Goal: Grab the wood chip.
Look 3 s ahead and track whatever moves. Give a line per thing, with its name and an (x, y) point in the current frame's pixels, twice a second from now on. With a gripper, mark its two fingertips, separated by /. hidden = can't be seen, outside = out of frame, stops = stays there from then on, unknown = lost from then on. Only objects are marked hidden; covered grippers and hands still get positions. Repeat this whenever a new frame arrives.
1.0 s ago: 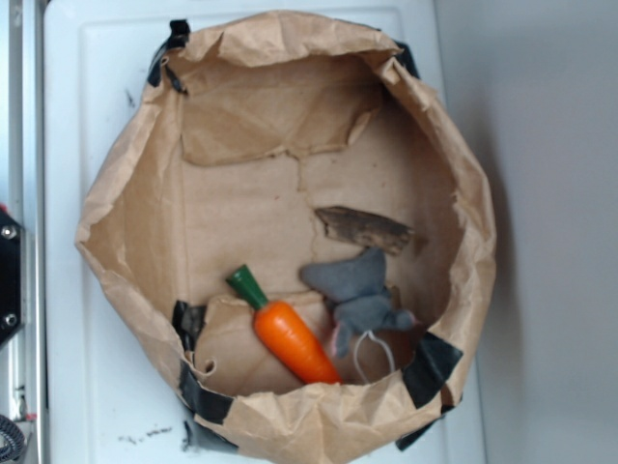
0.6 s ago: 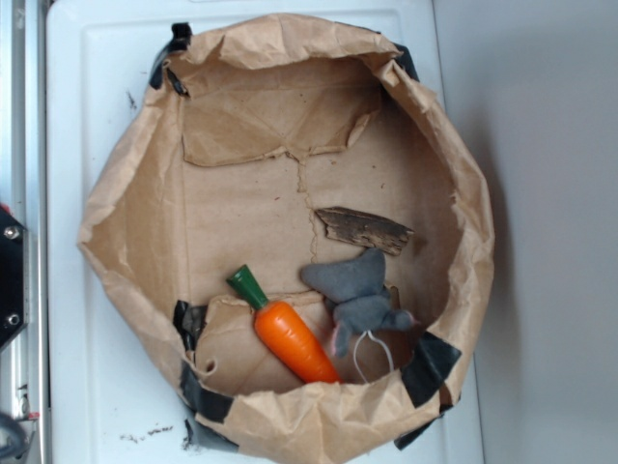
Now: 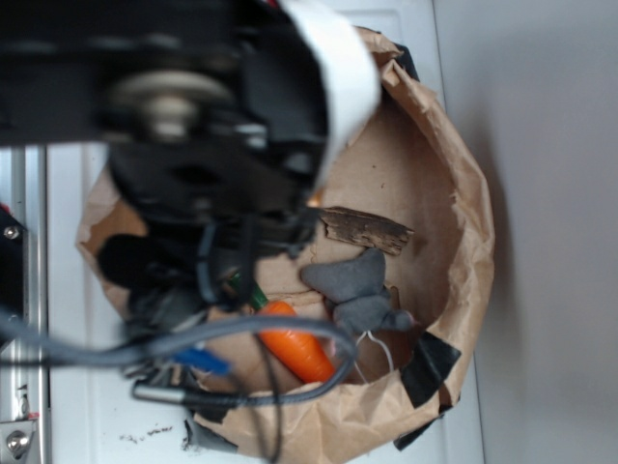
gray plush mouse: (357, 297) (357, 297) (357, 297) (357, 297) (385, 292) (408, 293) (418, 294)
black robot gripper: (261, 160)/(249, 237) (269, 161)/(258, 238) (336, 179)/(324, 251) (331, 175)/(320, 245) (380, 174)/(365, 242) (402, 184)/(387, 243) (410, 191)/(396, 242)

